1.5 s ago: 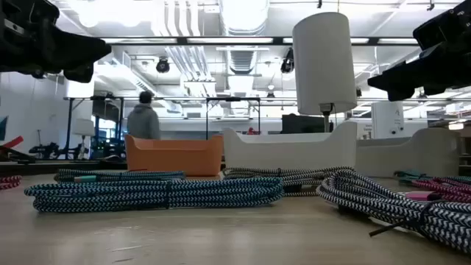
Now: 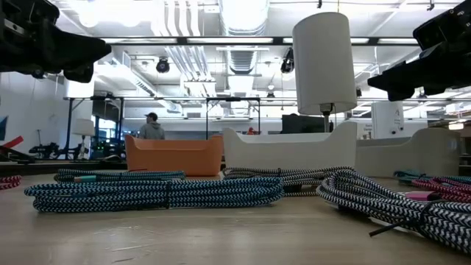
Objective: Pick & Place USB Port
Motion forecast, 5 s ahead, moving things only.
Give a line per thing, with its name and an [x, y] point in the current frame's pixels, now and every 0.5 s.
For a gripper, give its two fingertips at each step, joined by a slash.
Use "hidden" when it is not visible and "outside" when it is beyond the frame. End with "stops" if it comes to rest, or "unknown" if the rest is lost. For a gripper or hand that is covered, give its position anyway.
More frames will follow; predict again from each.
robot's left gripper: [110, 55]/[105, 52] [110, 55]/[105, 52] [110, 55]/[105, 52] [110, 55]/[105, 52] [110, 55]/[105, 52] [110, 55]/[105, 52] [111, 56]/[106, 52] [112, 52]/[107, 47] [115, 38]/[111, 33] [127, 31]/[121, 21] [140, 70]/[137, 65]
robot's right gripper: [382, 78]/[369, 84] [382, 77]/[369, 84] [382, 78]/[369, 84] [382, 77]/[369, 84] [382, 77]/[369, 84] [382, 78]/[369, 84] [382, 78]/[369, 84] [382, 75]/[369, 82] [380, 62]/[368, 75] [377, 26]/[365, 40] [341, 18]/[332, 31]

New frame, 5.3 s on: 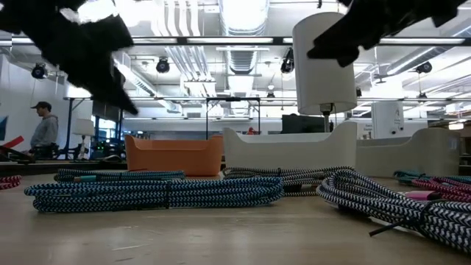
teal braided USB cable: [119, 177] [119, 177] [119, 177] [127, 171] [158, 111] [168, 118] [171, 141] hidden hidden hidden hidden
robot's left gripper: [138, 113]/[134, 111] [141, 153]/[138, 155] [131, 182]/[128, 186] [139, 170]/[138, 171] [165, 111]/[165, 112] [172, 119]/[172, 120] [180, 143]/[180, 144] [174, 168]/[173, 170] [178, 150]/[177, 153] [186, 118]/[186, 121] [192, 100]/[191, 99]
robot's right gripper: [312, 49]/[306, 59] [284, 73]/[281, 81] [284, 78]/[280, 85] stops

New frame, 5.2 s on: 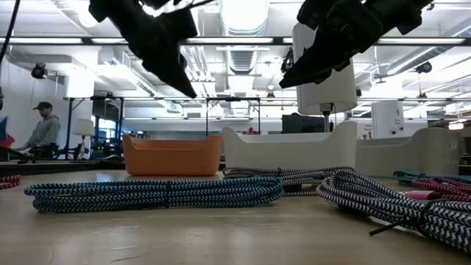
teal braided USB cable: [154, 194] [154, 194] [154, 194] [154, 194] [153, 195] [158, 195] [165, 194] [164, 154] [164, 100] [169, 99] hidden
robot's left gripper: [194, 95]/[193, 93] [196, 74]/[193, 66] [179, 87]/[173, 77] [140, 135]/[126, 122] [116, 186]/[97, 184] [120, 174]/[102, 170] [109, 196]/[103, 196] [119, 139]/[118, 139] [131, 84]/[131, 84] [146, 103]/[146, 104] [150, 129]/[149, 129]

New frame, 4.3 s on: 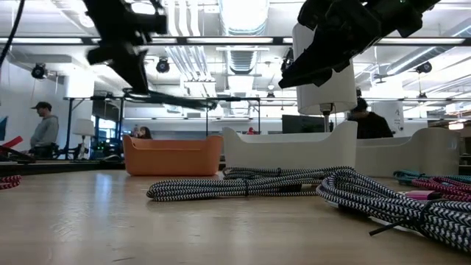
robot's left gripper: [146, 93]/[146, 93] [149, 121]/[149, 121] [147, 140]/[147, 140] [152, 141]/[151, 144] [159, 136]/[158, 141] [175, 120]/[176, 123] [180, 114]/[181, 117] stops
robot's right gripper: [282, 79]/[279, 86] [282, 78]/[279, 86] [282, 78]/[279, 86] [282, 78]/[279, 86] [282, 77]/[280, 85] [312, 79]/[308, 89] [369, 90]/[369, 103] [397, 149]/[415, 155] [403, 164]/[422, 169] [408, 177]/[429, 182] [411, 182]/[423, 185]

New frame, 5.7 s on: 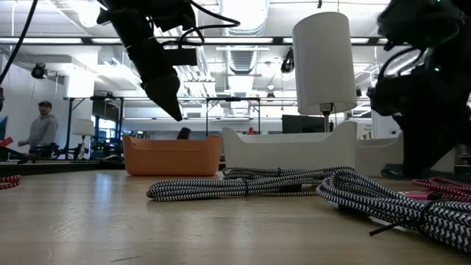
teal braided USB cable: [433, 175] [421, 147] [372, 97] [330, 64] [300, 60] [275, 52] [254, 51] [219, 48] [210, 47] stops
robot's left gripper: [178, 115]/[179, 118] [178, 115]/[179, 118] [196, 107]/[197, 109] [216, 83]/[216, 84] [228, 60]/[228, 60] [217, 34]/[217, 30] [212, 33]/[212, 28] [207, 62]/[209, 58] [207, 65]/[208, 62] [207, 64]/[208, 60] [209, 60]/[209, 60]
robot's right gripper: [407, 178]/[409, 178] [395, 149]/[396, 150] [322, 71]/[322, 72] [294, 40]/[295, 41] [259, 19]/[259, 20] [263, 24]/[263, 26] [243, 25]/[244, 27] [204, 18]/[205, 20] [197, 15]/[198, 17] stops

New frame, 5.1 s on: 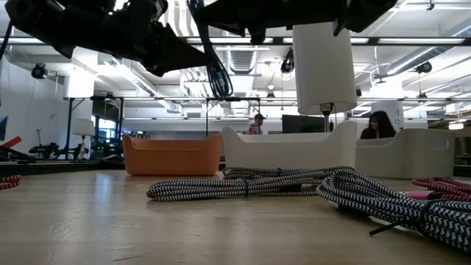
teal braided USB cable: [210, 47] [201, 61] [192, 75] [181, 98] [175, 130] [170, 150] hidden hidden hidden hidden hidden
robot's left gripper: [209, 60]/[209, 60] [207, 67]/[207, 67] [193, 85]/[193, 85] [171, 101]/[171, 101] [167, 135]/[167, 135] [163, 154]/[163, 154] [163, 152]/[164, 155] [172, 138]/[174, 142] [189, 114]/[191, 117] [198, 73]/[200, 73] [194, 76]/[195, 76]
robot's right gripper: [197, 16]/[198, 18] [199, 35]/[204, 37] [205, 56]/[212, 57] [204, 55]/[212, 58] [206, 59]/[213, 61] [208, 65]/[215, 67] [208, 65]/[215, 67] [212, 76]/[218, 76] [227, 96]/[229, 100] [247, 102]/[250, 106] [252, 156]/[254, 153]

